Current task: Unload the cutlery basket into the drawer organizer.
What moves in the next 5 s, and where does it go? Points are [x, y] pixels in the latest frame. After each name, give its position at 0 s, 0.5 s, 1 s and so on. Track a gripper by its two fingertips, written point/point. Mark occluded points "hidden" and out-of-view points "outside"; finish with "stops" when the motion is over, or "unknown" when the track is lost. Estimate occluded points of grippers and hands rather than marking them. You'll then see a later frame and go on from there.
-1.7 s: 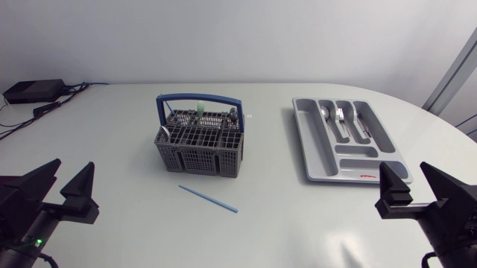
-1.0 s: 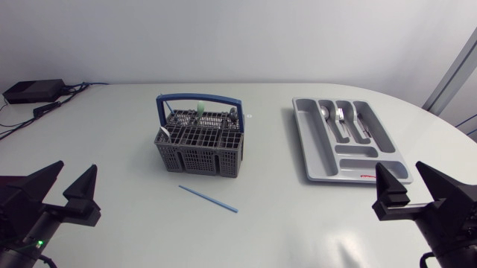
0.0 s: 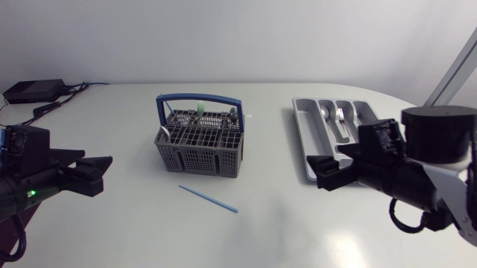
blue chopstick: [209, 199] [209, 199] [209, 199] [209, 199] [209, 199] [209, 199] [209, 200] [211, 203] [243, 204] [303, 165] [326, 144]
robot's left gripper: [88, 157]/[122, 166] [101, 166]/[132, 177] [125, 174]/[147, 193] [145, 191]/[155, 221] [155, 206]/[161, 237] [159, 206]/[164, 237] [160, 206]/[165, 238] [161, 206]/[166, 238] [160, 203]/[165, 236] [156, 199]/[162, 230] [149, 172]/[162, 198]
robot's right gripper: [305, 159]/[339, 149] [269, 195]/[289, 169] [237, 206]/[253, 177] [223, 212]/[238, 185] [217, 214]/[229, 192] [218, 210]/[223, 199] [218, 206]/[220, 202] [221, 207]/[222, 206] [257, 215]/[258, 215] [314, 181]/[315, 180] [336, 151]/[337, 151]

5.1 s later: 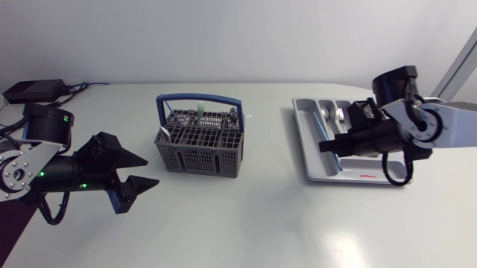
blue chopstick: [328, 141] [313, 139] [310, 146] [309, 149] [309, 149] [309, 149] [309, 149] [309, 149] hidden hidden hidden
white plastic spoon: [171, 144] [171, 144] [171, 144] [171, 144] [171, 144] [171, 144] [171, 144] [170, 141] [165, 131] [159, 123] [157, 119]
robot's left gripper: [149, 168]/[162, 193] [148, 146]/[158, 176] [153, 130]/[159, 163] [158, 120]/[157, 154] [162, 118]/[153, 148] [168, 123]/[160, 140] [165, 130]/[162, 136] [165, 132]/[163, 136] [157, 117]/[155, 122] [145, 111]/[144, 116] [142, 106]/[141, 112]
robot's right gripper: [330, 150]/[331, 150] [315, 147]/[316, 147] [303, 147]/[325, 146] [297, 139]/[325, 136] [276, 130]/[306, 121] [270, 130]/[300, 119] [269, 129]/[299, 117] [268, 134]/[298, 121] [248, 139]/[277, 121] [217, 156]/[244, 133] [203, 163]/[229, 138]

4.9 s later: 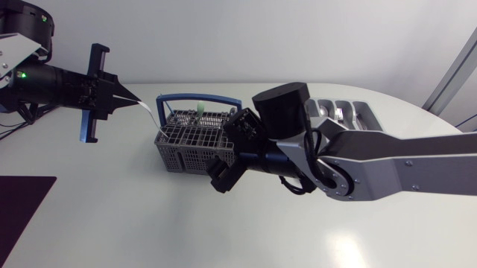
white plastic spoon: [154, 120] [170, 117] [185, 114] [197, 121] [209, 130] [227, 136] [251, 140] [274, 144] [322, 141] [360, 149] [367, 160]
robot's left gripper: [142, 107]/[141, 113] [134, 98]/[134, 104] [158, 100]/[160, 105] [182, 127]/[185, 129] [186, 130]/[190, 132] [191, 134]/[194, 136] [189, 135]/[198, 140] [165, 97]/[190, 106] [149, 104]/[172, 118] [148, 110]/[170, 128] [149, 111]/[170, 130]
robot's right gripper: [204, 164]/[229, 138] [199, 157]/[226, 128] [197, 149]/[228, 114] [203, 142]/[228, 111] [207, 144]/[219, 126] [211, 139]/[216, 132] [215, 138]/[216, 136] [243, 152]/[243, 152] [334, 142]/[334, 142] [349, 162]/[349, 162] [369, 167]/[369, 166]

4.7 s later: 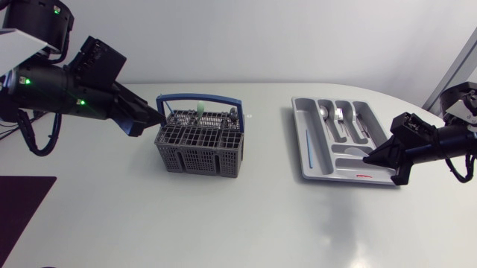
blue chopstick: [175, 117] [175, 117] [175, 117] [175, 117] [175, 117] [175, 117] [177, 117] [184, 118] [193, 119] [206, 121] [223, 125]
white plastic spoon: [368, 156] [367, 163] [365, 169] stops
grey cutlery basket with blue handle: [200, 139] [200, 139] [200, 139] [200, 139] [200, 139] [200, 139] [198, 144] [199, 149] [201, 153] [201, 159] [195, 162]
robot's left gripper: [148, 110]/[170, 129] [149, 111]/[170, 130] [150, 116]/[171, 137] [125, 117]/[148, 132] [137, 146]/[156, 158] [144, 155]/[161, 167] [147, 156]/[163, 168] [146, 154]/[162, 165] [145, 154]/[160, 165] [159, 144]/[174, 154] [164, 139]/[179, 149]
robot's right gripper: [362, 162]/[362, 162] [367, 172]/[367, 172] [359, 166]/[363, 148] [286, 138]/[296, 121] [255, 111]/[256, 110] [238, 101]/[238, 101] [232, 122]/[232, 122] [235, 129]/[235, 129] [245, 138]/[245, 138] [235, 158]/[235, 158] [244, 158]/[247, 155]

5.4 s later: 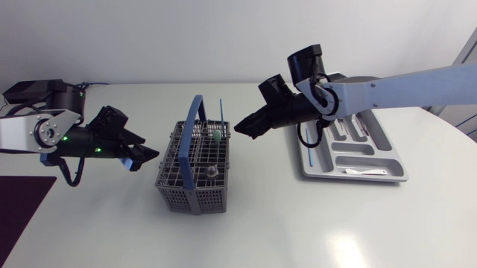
blue chopstick: [223, 125] [223, 125] [223, 124] [223, 121] [223, 117] [229, 109] [261, 81] [302, 94] [319, 130] [316, 146] [315, 149]
robot's left gripper: [146, 145]/[163, 161] [140, 162]/[152, 189] [143, 167]/[153, 198] [147, 169]/[155, 202] [146, 171]/[155, 205] [148, 172]/[156, 206] [147, 173]/[155, 209] [147, 174]/[155, 212] [146, 179]/[153, 218] [147, 185]/[153, 225] [152, 209]/[154, 253]
robot's right gripper: [234, 130]/[247, 122] [227, 117]/[241, 109] [219, 119]/[229, 112] [219, 121]/[221, 119] [218, 118]/[218, 118] [221, 102]/[221, 101] [238, 62]/[239, 62] [316, 78]/[316, 78] [319, 117]/[319, 117] [312, 125]/[321, 126] [266, 95]/[280, 93]

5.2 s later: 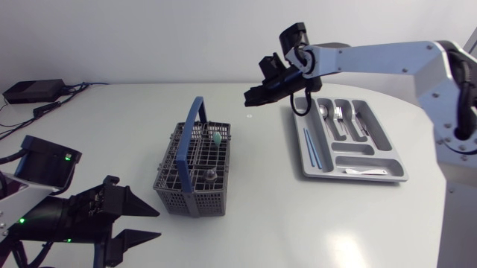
grey cutlery basket with blue handle: [193, 165] [193, 164] [193, 162] [193, 159] [192, 159] [191, 163] [193, 165] [198, 164] [204, 161] stops
robot's left gripper: [160, 220]/[160, 249] [169, 212]/[170, 220] [167, 201]/[168, 207] [161, 194]/[163, 201] [163, 198]/[165, 205] [156, 189]/[159, 195] [150, 181]/[153, 186] [164, 164]/[167, 169] [166, 157]/[169, 162] [136, 145]/[150, 168] [153, 162]/[171, 193]
robot's right gripper: [245, 105]/[249, 105] [222, 122]/[222, 122] [233, 137]/[233, 137] [240, 116]/[240, 116] [224, 125]/[224, 125] [234, 140]/[234, 140] [235, 146]/[235, 146] [249, 166]/[249, 166] [252, 166]/[252, 166] [256, 162]/[273, 152] [260, 169]/[283, 155]

